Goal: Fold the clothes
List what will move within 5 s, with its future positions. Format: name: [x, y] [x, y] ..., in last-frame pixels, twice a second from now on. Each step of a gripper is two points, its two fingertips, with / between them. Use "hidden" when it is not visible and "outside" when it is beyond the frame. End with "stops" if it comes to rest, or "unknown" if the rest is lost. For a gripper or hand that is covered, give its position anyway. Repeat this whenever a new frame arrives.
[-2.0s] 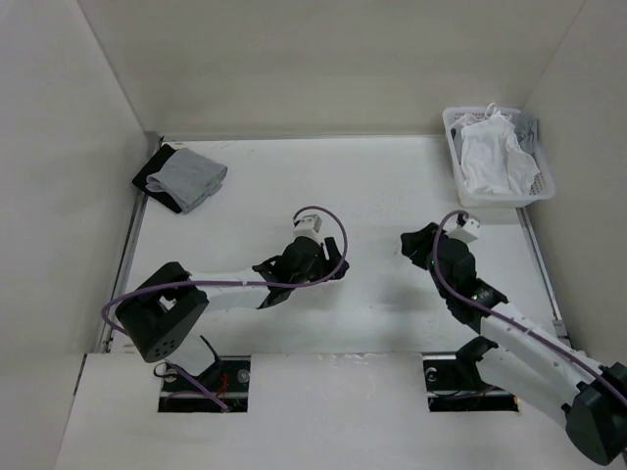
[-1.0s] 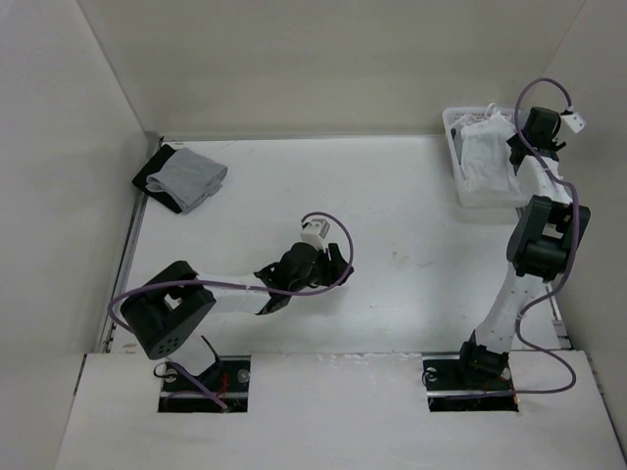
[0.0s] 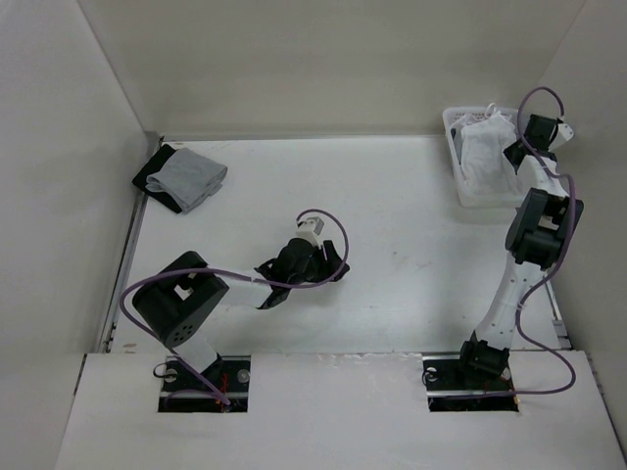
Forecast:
white tank top: [495, 156] [446, 177] [378, 207] [342, 251] [347, 245] stops
robot's left gripper: [335, 266]/[348, 266] [334, 264]/[347, 264] [291, 229]/[302, 226] [271, 230]/[280, 225] [319, 279]/[326, 280] [340, 292]/[348, 294] [329, 295]/[337, 295] [330, 295]/[336, 295] [335, 282]/[339, 282] [298, 245]/[302, 243] [320, 290]/[332, 289]
robot's right gripper: [514, 156]/[515, 157] [494, 121]/[494, 121] [418, 107]/[418, 107] [351, 159]/[351, 159] [377, 171]/[377, 171] [401, 244]/[401, 244] [398, 252]/[398, 253] [395, 253]/[396, 253] [392, 250]/[399, 254] [383, 257]/[393, 262] [382, 254]/[393, 259]

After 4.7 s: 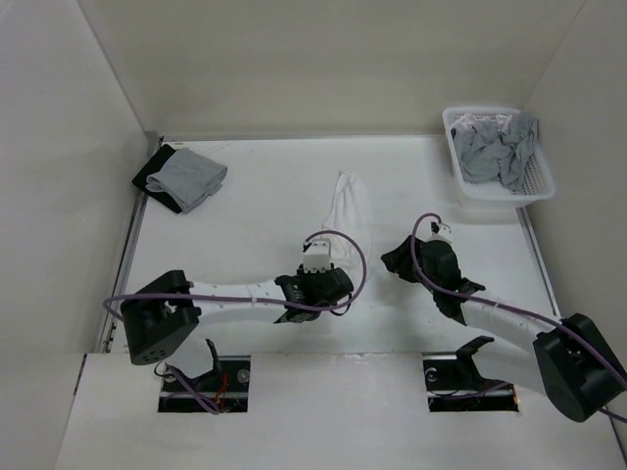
white tank top: [347, 245] [347, 245] [347, 245] [347, 244] [347, 243] [345, 240] [336, 239] [326, 244] [310, 259] [308, 258] [335, 242]
robot's left gripper: [320, 289]/[330, 289] [330, 291]/[340, 290] [329, 296]/[338, 295] [332, 295]/[335, 295] [335, 282]/[337, 282] [320, 273]/[323, 272] [305, 266]/[308, 265] [296, 209]/[299, 208] [266, 239]/[269, 238] [243, 251]/[246, 250] [248, 275]/[254, 272]
robot's right gripper: [382, 256]/[393, 261] [383, 254]/[393, 259] [384, 253]/[394, 258] [384, 253]/[394, 258] [383, 253]/[395, 258] [379, 266]/[384, 268] [360, 255]/[365, 258] [379, 203]/[379, 203] [349, 272]/[360, 273] [324, 269]/[324, 269] [367, 209]/[376, 214]

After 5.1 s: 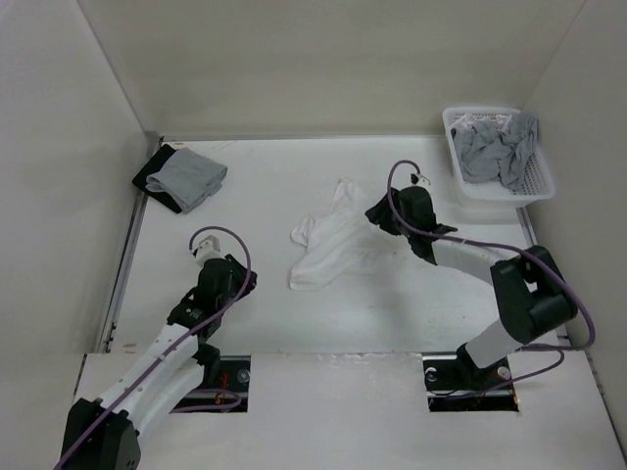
white tank top: [341, 241] [343, 240] [343, 240] [343, 240] [343, 240] [344, 237] [338, 205] [328, 196] [328, 264] [326, 265] [334, 250]
robot's left gripper: [248, 276]/[254, 273] [285, 285]/[293, 284] [282, 274]/[294, 271] [282, 274]/[295, 270] [290, 275]/[299, 273] [297, 274]/[299, 273] [268, 129]/[270, 128] [257, 239]/[259, 238] [260, 278]/[266, 275] [245, 288]/[252, 283] [245, 287]/[253, 282]
robot's right gripper: [368, 213]/[378, 217] [396, 240]/[405, 246] [389, 245]/[394, 249] [391, 249]/[391, 249] [397, 247]/[397, 247] [397, 250]/[397, 250] [411, 110]/[411, 110] [384, 260]/[384, 260] [381, 284]/[390, 288] [384, 263]/[388, 265] [382, 208]/[388, 213]

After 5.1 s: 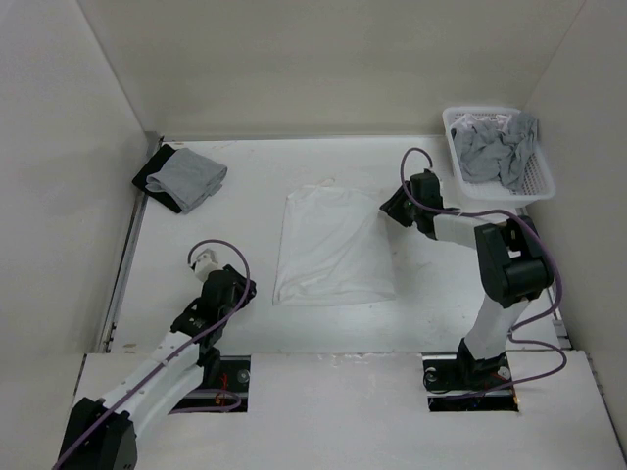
white tank top: [335, 248] [335, 248] [335, 248] [335, 248] [334, 248] [332, 249] [332, 249] [331, 249] [331, 249] [330, 249] [319, 239]
robot's left gripper: [245, 287]/[253, 282] [274, 290]/[284, 287] [265, 299]/[274, 295] [275, 297]/[279, 295] [273, 282]/[275, 281] [266, 289]/[267, 288] [263, 284]/[265, 283] [260, 283]/[262, 282] [260, 283]/[262, 282] [257, 272]/[258, 271] [203, 179]/[204, 178]
robot's right gripper: [382, 208]/[388, 213] [393, 240]/[401, 245] [397, 257]/[403, 261] [395, 260]/[402, 264] [393, 280]/[396, 283] [384, 295]/[390, 299] [387, 299]/[393, 303] [384, 297]/[390, 301] [382, 301]/[387, 303] [390, 289]/[390, 289] [445, 196]/[445, 196]

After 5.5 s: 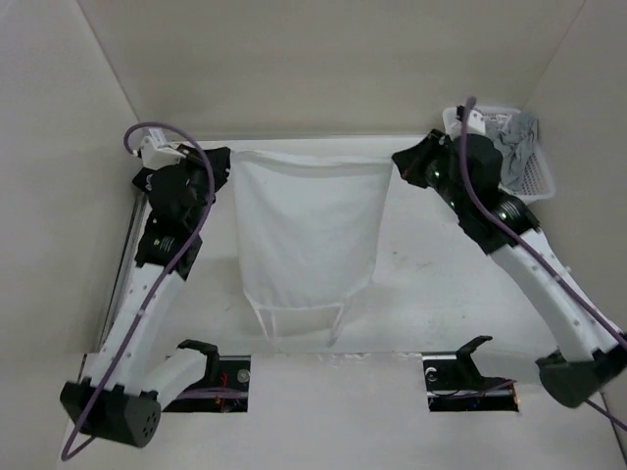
white tank top: [309, 230] [313, 134] [313, 221] [307, 284] [307, 265] [308, 241] stops
robot's left gripper: [225, 149]/[227, 148] [217, 118]/[219, 117] [236, 245]/[237, 243] [244, 283]/[245, 281] [227, 253]/[229, 251] [227, 216]/[232, 207] [240, 258]/[246, 252] [247, 288]/[254, 281] [250, 281]/[252, 278] [245, 279]/[247, 278] [247, 282]/[257, 273]
robot's right gripper: [396, 153]/[396, 153] [395, 109]/[395, 109] [381, 270]/[381, 270] [374, 307]/[374, 307] [374, 241]/[374, 241] [356, 192]/[359, 194] [373, 239]/[373, 239] [377, 255]/[382, 257] [375, 255]/[382, 258] [366, 260]/[375, 264] [368, 259]/[378, 264]

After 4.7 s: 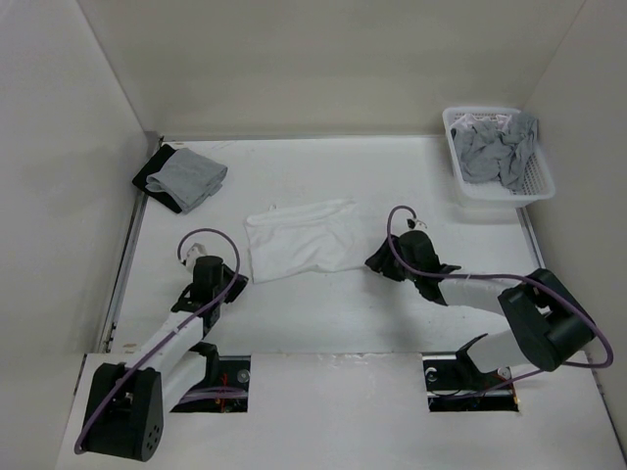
white tank top: [308, 240] [308, 240] [308, 240] [307, 240] [306, 240] [307, 243] [314, 257] [320, 270] [318, 261] [314, 253] [312, 257]
robot's left gripper: [244, 279]/[245, 277] [251, 284]/[259, 276] [252, 282]/[257, 278] [250, 281]/[255, 276] [252, 280]/[254, 278] [252, 278]/[253, 277] [221, 225]/[223, 224] [248, 240]/[249, 238] [255, 208]/[256, 206] [246, 242]/[248, 241] [237, 266]/[241, 261]
robot's right gripper: [367, 261]/[377, 265] [367, 258]/[376, 262] [363, 260]/[371, 263] [363, 259]/[371, 263] [365, 259]/[371, 262] [369, 259]/[369, 259] [407, 248]/[407, 248] [395, 240]/[395, 240] [379, 211]/[379, 211] [376, 242]/[376, 242] [373, 276]/[376, 278]

